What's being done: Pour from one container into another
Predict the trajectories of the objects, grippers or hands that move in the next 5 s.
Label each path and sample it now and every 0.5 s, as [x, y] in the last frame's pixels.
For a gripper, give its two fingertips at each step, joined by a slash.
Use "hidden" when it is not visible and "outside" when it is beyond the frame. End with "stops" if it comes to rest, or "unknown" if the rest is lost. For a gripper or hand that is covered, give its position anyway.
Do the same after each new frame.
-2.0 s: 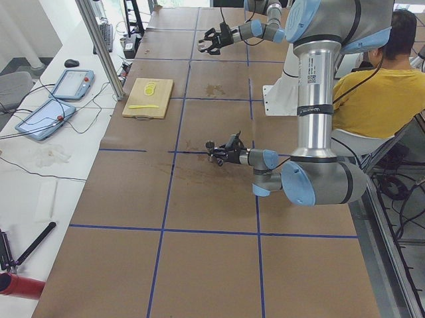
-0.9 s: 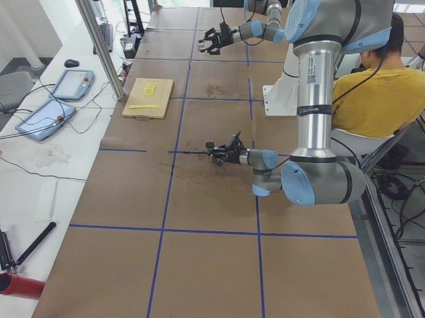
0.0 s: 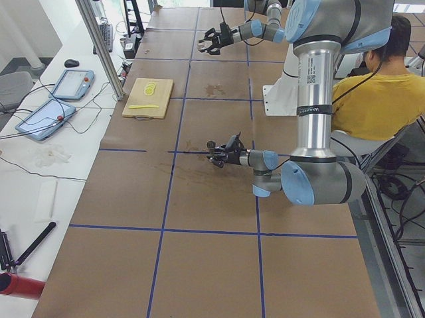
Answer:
robot's left gripper: [207, 157]/[211, 150] [207, 158]/[213, 148] [205, 154]/[213, 141] [204, 146]/[211, 132] [203, 138]/[211, 124] [194, 132]/[205, 121] [172, 144]/[187, 137] [151, 164]/[168, 159] [125, 187]/[145, 182] [118, 225]/[139, 213] [142, 231]/[160, 214]

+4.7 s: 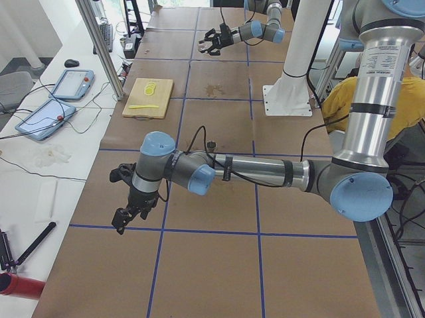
clear glass cup: [202, 46] [202, 46] [202, 46] [204, 46] [207, 45] [210, 44] [213, 46] [216, 49] [219, 52] stops
robot's left gripper: [121, 232]/[143, 219] [158, 229]/[173, 209] [170, 226]/[182, 206] [168, 225]/[177, 203] stops
robot's right gripper: [198, 51]/[197, 43] [198, 51]/[197, 43] [199, 51]/[197, 43] [199, 51]/[197, 44] [202, 49]/[201, 43] [206, 47]/[206, 43] [210, 49]/[210, 45] [214, 53]/[214, 50] [215, 55]/[215, 52] stops

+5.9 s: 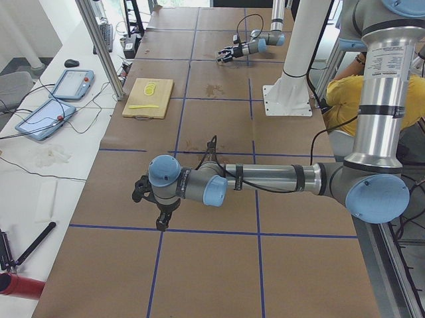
robot's right gripper: [216, 60]/[217, 53] [215, 53]/[216, 46] [213, 48]/[213, 41] [201, 41]/[202, 34] [195, 27]/[195, 18] [201, 8]/[199, 1] [212, 8]/[213, 3] [216, 2]/outside [216, 3]/outside stops

